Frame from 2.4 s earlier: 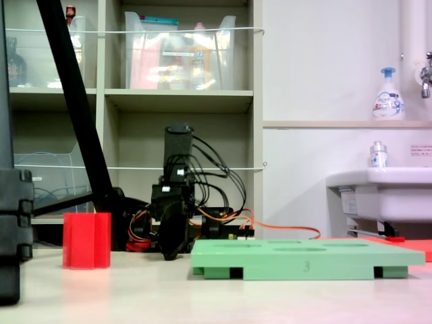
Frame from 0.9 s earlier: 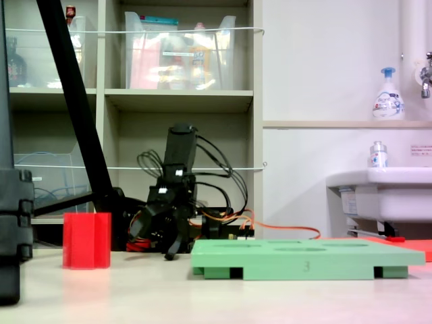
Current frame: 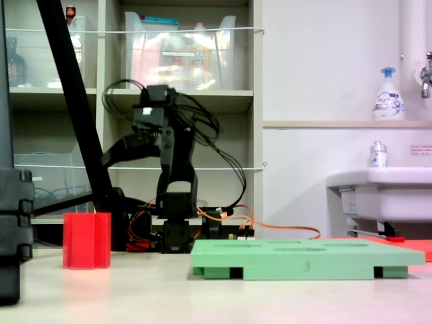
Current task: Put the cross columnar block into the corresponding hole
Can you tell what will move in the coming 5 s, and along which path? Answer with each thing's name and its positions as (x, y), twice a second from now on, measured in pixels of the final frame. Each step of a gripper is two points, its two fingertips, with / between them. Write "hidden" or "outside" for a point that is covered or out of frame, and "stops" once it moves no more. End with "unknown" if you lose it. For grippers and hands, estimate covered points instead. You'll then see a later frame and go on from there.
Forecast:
red cross-shaped columnar block: (87, 241) (87, 241) (87, 241) (87, 241) (87, 241) (91, 234) (94, 227) (98, 220) (174, 197) (214, 203) (226, 211)
black robot gripper: (103, 164)/(161, 195) (77, 182)/(140, 210) (53, 200)/(119, 229) (39, 220)/(115, 244) (47, 231)/(113, 249) (57, 223)/(119, 237) (67, 214)/(126, 225) (77, 206)/(132, 213) (152, 183)/(204, 189) (193, 188)/(244, 193) (204, 197)/(256, 200)

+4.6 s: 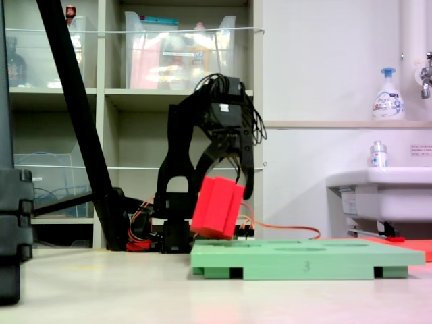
red cross-shaped columnar block: (217, 208) (228, 211) (236, 212) (240, 214) (242, 215) (241, 219) (241, 222) (241, 225) (242, 228) (239, 232) (237, 237)
black robot gripper: (196, 192)/(247, 198) (206, 198)/(259, 201) (213, 200)/(265, 201) (217, 202)/(270, 202) (218, 204)/(272, 205) (217, 207)/(270, 208) (217, 210)/(270, 212) (217, 212)/(270, 216) (217, 215)/(271, 219) (199, 194)/(247, 200) (181, 172)/(223, 180)

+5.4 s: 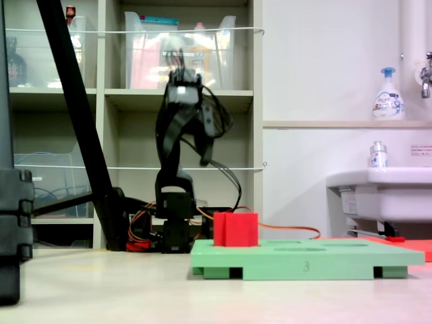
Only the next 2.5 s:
black robot gripper: (166, 155)/(204, 165) (167, 199)/(190, 205) (167, 243)/(176, 244) (170, 260)/(174, 260) stops

